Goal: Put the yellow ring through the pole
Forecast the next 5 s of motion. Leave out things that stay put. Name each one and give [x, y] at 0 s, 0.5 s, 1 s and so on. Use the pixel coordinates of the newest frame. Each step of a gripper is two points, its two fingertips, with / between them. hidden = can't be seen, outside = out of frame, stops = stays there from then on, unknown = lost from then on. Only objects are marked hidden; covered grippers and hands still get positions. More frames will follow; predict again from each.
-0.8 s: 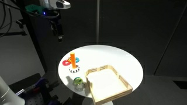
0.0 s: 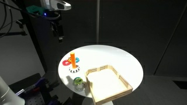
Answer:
gripper: [60, 43]/[56, 38] [67, 54]/[63, 48] [72, 66]/[68, 59] [71, 68]/[68, 61] [75, 72]/[71, 65] [75, 81]/[72, 73] [77, 86]/[74, 78] [79, 87]/[76, 80] [80, 85]/[76, 78] [81, 83]/[76, 77] [83, 84]/[78, 78]

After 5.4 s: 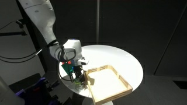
yellow-green ring: [78, 81] [78, 81] [79, 75] [80, 66] [81, 58] [80, 52] [77, 50] [74, 50] [73, 52] [72, 55] [72, 61]
gripper: [82, 85]/[78, 79] [82, 85]/[78, 80] [83, 80]/[80, 76] [84, 70]/[81, 66] [85, 61]/[81, 57] [83, 55]/[80, 51] [80, 53]/[77, 49] [77, 54]/[74, 50] [74, 56]/[71, 51] [74, 58]/[71, 54] [73, 60]/[69, 55]

